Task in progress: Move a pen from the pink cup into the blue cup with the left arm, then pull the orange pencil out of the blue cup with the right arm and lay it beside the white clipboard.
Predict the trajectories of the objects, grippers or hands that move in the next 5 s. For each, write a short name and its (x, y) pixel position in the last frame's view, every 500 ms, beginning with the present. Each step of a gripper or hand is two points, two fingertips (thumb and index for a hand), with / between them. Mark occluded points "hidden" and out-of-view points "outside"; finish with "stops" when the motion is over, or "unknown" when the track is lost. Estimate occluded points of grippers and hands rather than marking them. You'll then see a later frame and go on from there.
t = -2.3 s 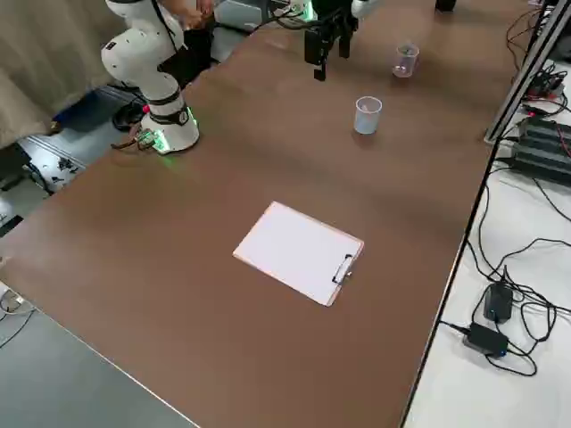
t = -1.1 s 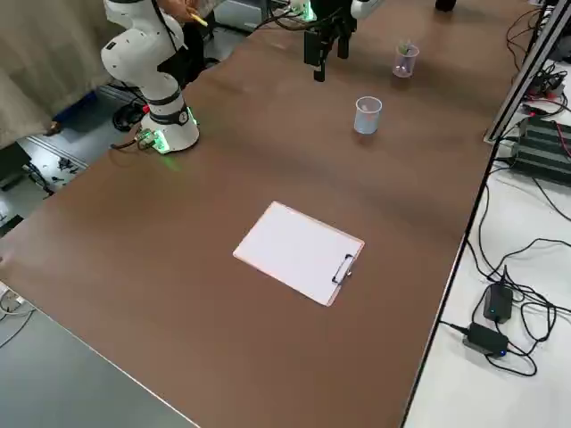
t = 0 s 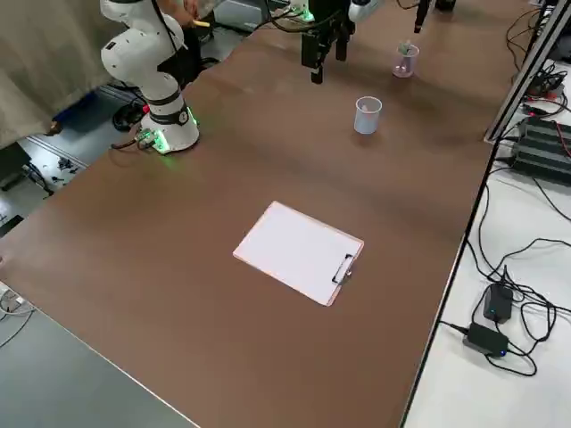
blue pen: (404, 60) (404, 60) (404, 61) (404, 61) (404, 61) (404, 61) (403, 61) (406, 56) (409, 46) (413, 37) (406, 39)
hand on the right: (189, 11)/(194, 18) (210, 14)/(217, 20) (231, 17)/(240, 21) outside outside outside outside outside outside outside outside
robot's left gripper: (417, 27)/(421, 14) (408, 47)/(413, 34) (407, 53)/(411, 42) (406, 53)/(410, 45) (405, 53)/(408, 47) (408, 52)/(411, 46) (409, 52)/(411, 46) (410, 50)/(411, 47) (413, 47)/(414, 44) (421, 30)/(422, 27) (420, 6)/(421, 3)

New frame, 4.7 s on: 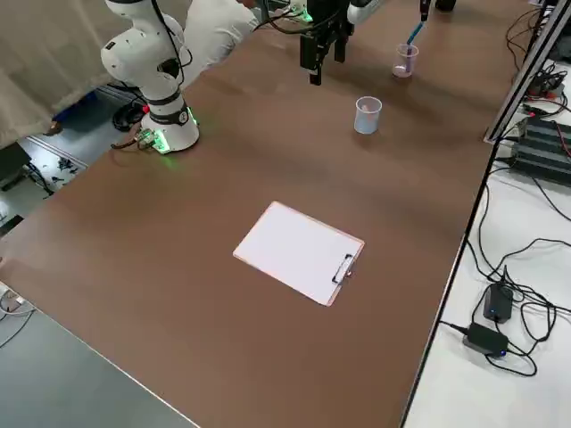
blue pen: (415, 33) (399, 42) (384, 52) (378, 75) (373, 98) (369, 112) stops
hand on the right: outside outside outside outside outside (239, 26)/(243, 32) (227, 18)/(231, 23) (215, 10)/(220, 13) (211, 7)/(217, 10) (209, 11)/(215, 16) (197, 23)/(203, 28)
robot's left gripper: (424, 17)/(424, 14) (411, 6)/(411, 4) (391, 29)/(391, 28) (386, 51)/(386, 51) (382, 70)/(382, 68) (389, 62)/(388, 57) (424, 24)/(422, 15) outside outside outside outside
robot's right gripper: (316, 82)/(338, 61) (316, 83)/(338, 62) (311, 86)/(335, 65) (311, 86)/(334, 65) (310, 86)/(333, 65) (305, 86)/(328, 65) (302, 89)/(325, 66) (317, 122)/(340, 96) (338, 126)/(361, 105) (347, 120)/(368, 103) (353, 115)/(373, 100)

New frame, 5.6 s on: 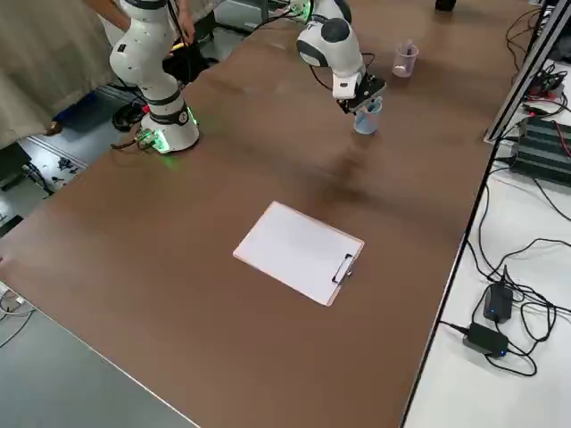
orange pencil: (365, 116) (365, 116) (365, 116) (365, 116) (365, 115) (366, 114) (366, 113) (368, 110) (370, 107) (371, 103) (359, 111)
robot's right gripper: (355, 114)/(371, 101) (355, 113)/(369, 103) (357, 112)/(368, 104) (357, 112)/(367, 105) (358, 112)/(365, 106) (359, 111)/(365, 107) (360, 109)/(364, 106) (362, 107)/(365, 105) (365, 103)/(369, 101) (368, 94)/(372, 91) (357, 92)/(361, 89)

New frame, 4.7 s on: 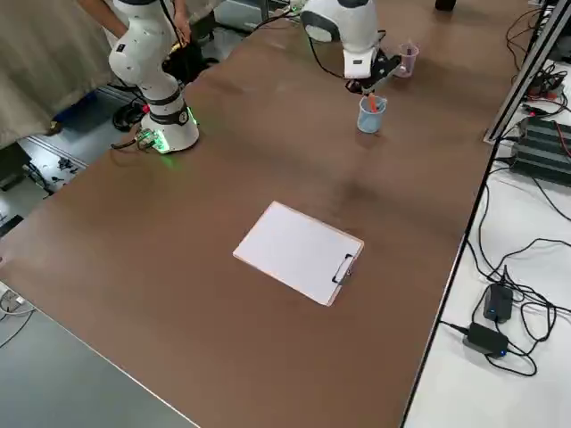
orange pencil: (372, 102) (351, 118) (331, 142) (318, 172) (322, 179) (326, 187) (329, 194) (328, 200) stops
robot's right gripper: (366, 94)/(370, 91) (351, 96)/(355, 93) (327, 132)/(330, 129) (323, 163)/(325, 160) (332, 173)/(333, 170) (344, 189)/(345, 185) (346, 200)/(348, 196) (349, 208)/(353, 195) (352, 183)/(363, 158) (341, 148)/(356, 123) (318, 97)/(337, 73)

